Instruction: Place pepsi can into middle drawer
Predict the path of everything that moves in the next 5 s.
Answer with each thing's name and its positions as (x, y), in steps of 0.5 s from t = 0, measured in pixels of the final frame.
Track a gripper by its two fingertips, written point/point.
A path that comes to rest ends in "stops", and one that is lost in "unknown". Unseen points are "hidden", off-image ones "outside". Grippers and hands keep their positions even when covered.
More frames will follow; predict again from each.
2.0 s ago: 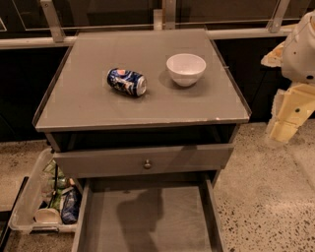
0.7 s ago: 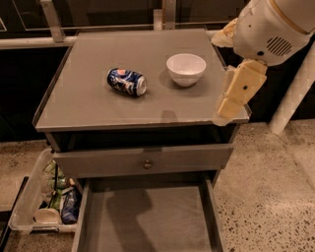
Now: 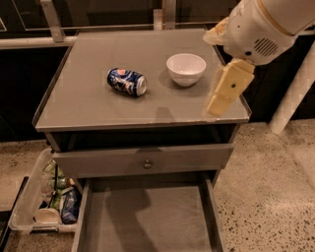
robot gripper with yellow fingers: (209, 117)/(204, 38) (184, 109)/(187, 41) (167, 100)/(175, 42) (157, 96)/(169, 44) (145, 95)/(161, 45) (137, 96)/(154, 47) (129, 97)/(146, 49) (126, 98)/(143, 52) (124, 100)/(140, 57) (123, 100)/(138, 63) (124, 93)/(132, 71)

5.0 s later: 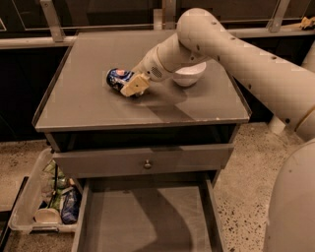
blue pepsi can: (126, 83) (126, 82) (126, 82) (125, 81) (132, 84) (146, 92) (166, 107) (178, 123) (173, 127) (163, 152) (159, 169)
robot gripper with yellow fingers: (124, 93)/(132, 71) (124, 92)/(132, 71) (125, 91)/(132, 70) (126, 90)/(131, 68) (134, 94)/(138, 69) (149, 103)/(151, 76) (169, 121)/(171, 92) (181, 137)/(183, 107) (176, 140)/(178, 111) (165, 165)/(168, 138) (162, 183)/(164, 156)

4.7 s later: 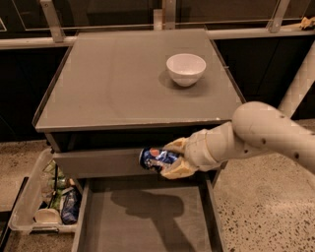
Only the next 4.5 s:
blue pepsi can: (160, 161) (159, 174) (161, 180) (162, 184) (160, 195) (160, 207) (159, 212) stops
robot gripper with yellow fingers: (162, 174)/(164, 147) (161, 187)/(164, 161) (162, 193)/(166, 168) (162, 198)/(166, 173) (161, 209)/(164, 185) (161, 220)/(166, 198) (159, 224)/(165, 203) stops

